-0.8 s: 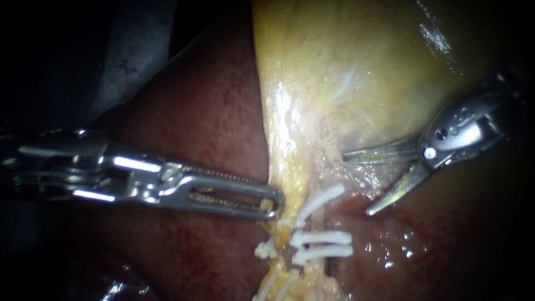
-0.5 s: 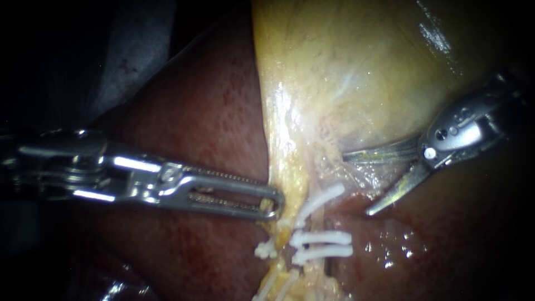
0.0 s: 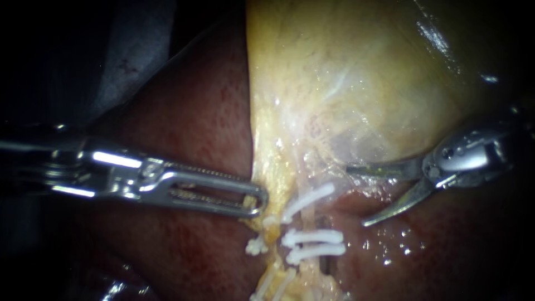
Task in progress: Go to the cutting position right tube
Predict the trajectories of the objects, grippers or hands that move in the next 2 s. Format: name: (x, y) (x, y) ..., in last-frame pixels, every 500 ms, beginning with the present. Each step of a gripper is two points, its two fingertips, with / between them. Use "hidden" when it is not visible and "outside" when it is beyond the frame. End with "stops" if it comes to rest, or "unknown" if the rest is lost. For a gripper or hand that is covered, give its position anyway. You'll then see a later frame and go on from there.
yellow gallbladder: (354, 92) (346, 94) (344, 94) stops
pale tube with white clips: (308, 228) (297, 224) stops
left gripper: (267, 204)/(263, 193) (240, 195)/(237, 184) (238, 198)/(235, 187) (237, 201)/(233, 190) (237, 201)/(232, 191)
right gripper: (346, 170)/(363, 224) (336, 199)/(348, 247) (317, 206)/(318, 248) (298, 213)/(289, 248) (280, 227)/(275, 239)

